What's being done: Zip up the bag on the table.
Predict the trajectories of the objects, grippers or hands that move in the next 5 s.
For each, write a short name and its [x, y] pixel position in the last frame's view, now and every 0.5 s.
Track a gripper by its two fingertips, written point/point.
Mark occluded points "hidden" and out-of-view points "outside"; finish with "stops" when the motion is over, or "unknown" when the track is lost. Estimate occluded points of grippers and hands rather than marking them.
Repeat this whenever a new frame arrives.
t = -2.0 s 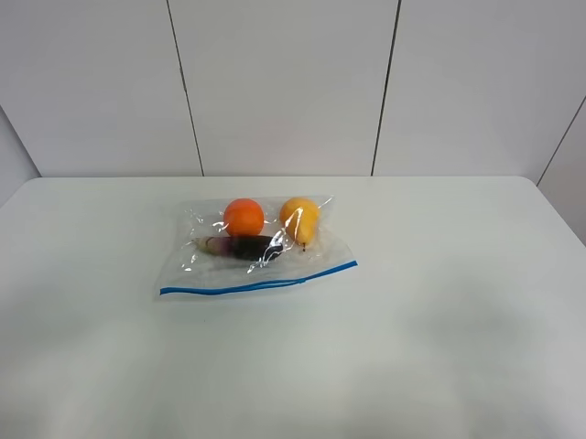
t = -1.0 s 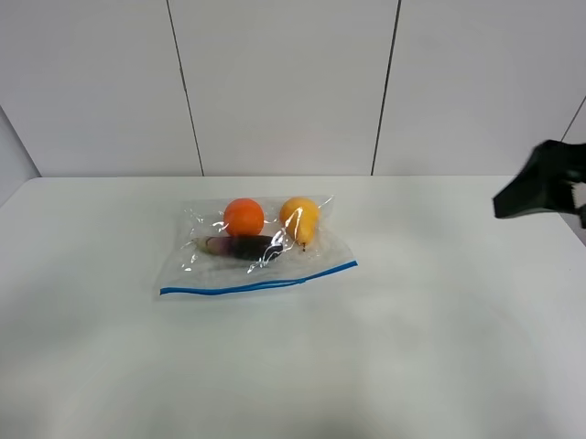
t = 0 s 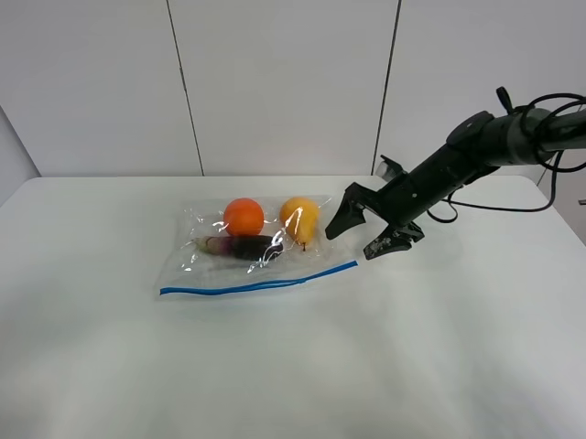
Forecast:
clear zip bag with blue seal and produce: [255, 245] [255, 245] [255, 245] [255, 245] [254, 245] [254, 245] [254, 245] [254, 245] [246, 217] [257, 210] [259, 212]
right gripper: [329, 238]/[367, 258] [321, 253]/[352, 270] [320, 255]/[349, 273] [317, 255]/[342, 273] [324, 260]/[337, 271] [327, 263]/[335, 270] [328, 263]/[335, 270] [330, 265]/[334, 270] [316, 222]/[321, 228] [304, 200]/[308, 206] [305, 204]/[309, 210]

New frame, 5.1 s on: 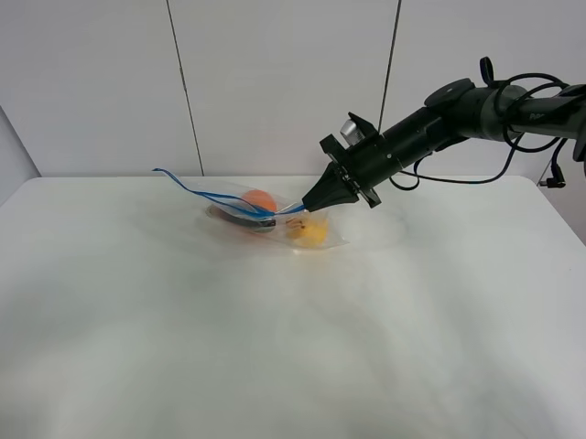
left gripper: outside outside outside [55, 92]/[79, 177] [179, 112]/[187, 191] [275, 149]/[272, 213] [283, 192]/[279, 233] [275, 206]/[275, 220] [275, 211]/[275, 216] [247, 199]/[247, 204] [220, 187]/[220, 191]

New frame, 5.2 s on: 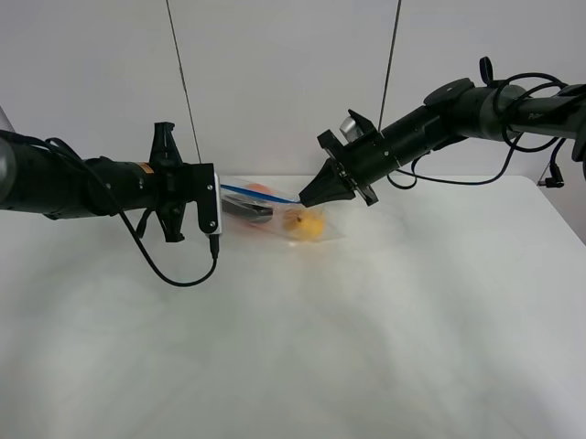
left gripper: [209, 182]/[209, 187] [166, 170]/[166, 175] [159, 170]/[159, 175] [145, 167]/[147, 172] [134, 160]/[139, 164] [132, 163]/[140, 163] [103, 175]/[130, 174] [48, 183]/[108, 190] [16, 202]/[86, 211] [4, 217]/[74, 218] [0, 276]/[8, 274]

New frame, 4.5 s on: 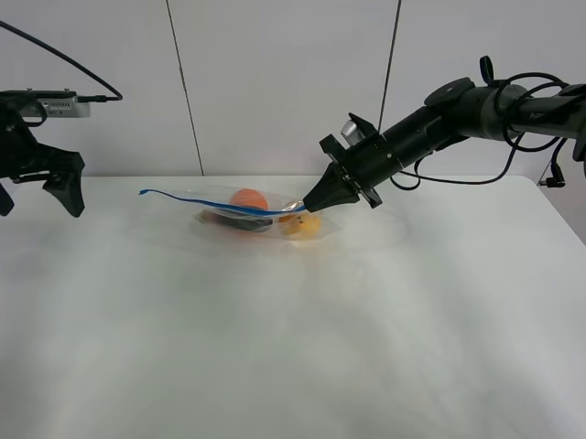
clear zip bag with blue seal and produce: [250, 212] [250, 212] [250, 212] [250, 212] [250, 213] [247, 230] [242, 254] stops
left gripper: [4, 215]/[77, 216] [0, 276]/[8, 274] outside outside outside outside outside outside outside outside outside
right gripper: [306, 206]/[310, 211] [306, 206]/[310, 211] [306, 206]/[310, 211] [306, 206]/[310, 211] [305, 206]/[312, 213] [331, 212]/[357, 216] [379, 223]/[433, 221] [423, 236]/[484, 229] [473, 271]/[527, 266] [529, 332]/[561, 333] [571, 378]/[584, 384]

